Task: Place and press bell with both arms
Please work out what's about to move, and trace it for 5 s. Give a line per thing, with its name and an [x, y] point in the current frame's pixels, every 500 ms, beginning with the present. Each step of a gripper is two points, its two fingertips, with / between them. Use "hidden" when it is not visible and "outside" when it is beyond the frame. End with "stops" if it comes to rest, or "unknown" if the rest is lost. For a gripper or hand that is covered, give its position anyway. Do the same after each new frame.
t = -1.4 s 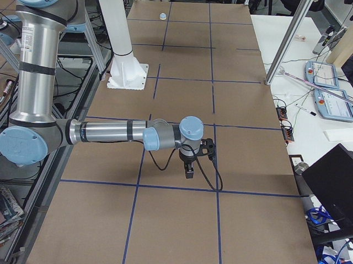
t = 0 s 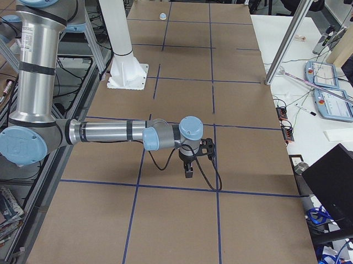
small blue and white bell: [163, 16] [163, 16] [163, 16] [163, 16] [163, 16] [163, 16] [163, 16] [163, 16] [168, 21] [176, 28] [187, 40]
robot's left gripper: outside outside [181, 1]/[179, 5] [176, 3]/[175, 8] [171, 10]/[170, 15] [167, 14]/[166, 19] [165, 15]/[164, 20] [163, 17]/[163, 20] [165, 20]/[165, 22] [177, 30]/[176, 31] [188, 42]/[189, 43]
robot's right gripper: [185, 157]/[187, 174] [185, 156]/[187, 174] [186, 154]/[189, 171] [188, 147]/[192, 164] [188, 146]/[193, 163] [186, 148]/[191, 165] [184, 149]/[188, 166] [184, 149]/[189, 166] [184, 149]/[189, 166] [184, 150]/[188, 167] [184, 152]/[188, 169]

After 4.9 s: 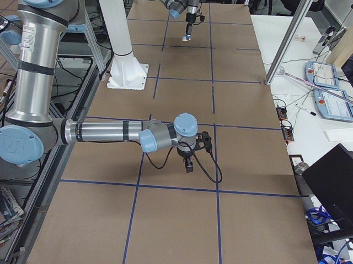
small blue and white bell: [186, 38] [192, 51] [198, 64] [204, 77] stops
robot's left gripper: [186, 40]/[187, 41] [197, 53]/[198, 56] [204, 70]/[206, 74] [205, 77]/[207, 82] [204, 76]/[206, 82] [204, 76]/[206, 81] [204, 73]/[207, 80] [203, 63]/[206, 68] [199, 43]/[201, 46] [197, 25]/[198, 29] [198, 15]/[197, 19]
robot's right gripper: [184, 152]/[188, 169] [184, 153]/[188, 169] [184, 153]/[188, 169] [184, 152]/[188, 169] [185, 151]/[189, 168] [185, 151]/[189, 168] [186, 151]/[190, 167] [201, 129]/[204, 144] [209, 90]/[209, 103] [209, 75]/[208, 85] [210, 70]/[208, 79]

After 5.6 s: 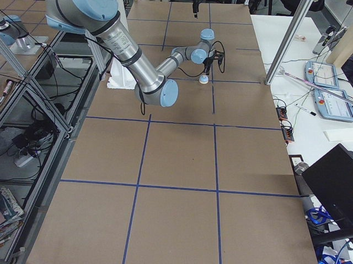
robot's left gripper: [197, 13]/[196, 18] [197, 13]/[195, 18] [196, 13]/[195, 18] [196, 13]/[195, 18] [196, 13]/[195, 18] [196, 13]/[195, 18] [196, 13]/[195, 18] [195, 13]/[194, 18] [195, 6]/[192, 11] outside outside
robot's right gripper: [207, 75]/[207, 75] [205, 75]/[205, 75] [204, 76]/[204, 76] [204, 76]/[204, 76] [203, 77]/[203, 77] [203, 74]/[203, 74] [202, 76]/[202, 76] [200, 94]/[199, 100] [198, 121]/[200, 137] [191, 152]/[195, 170] [187, 159]/[191, 177]

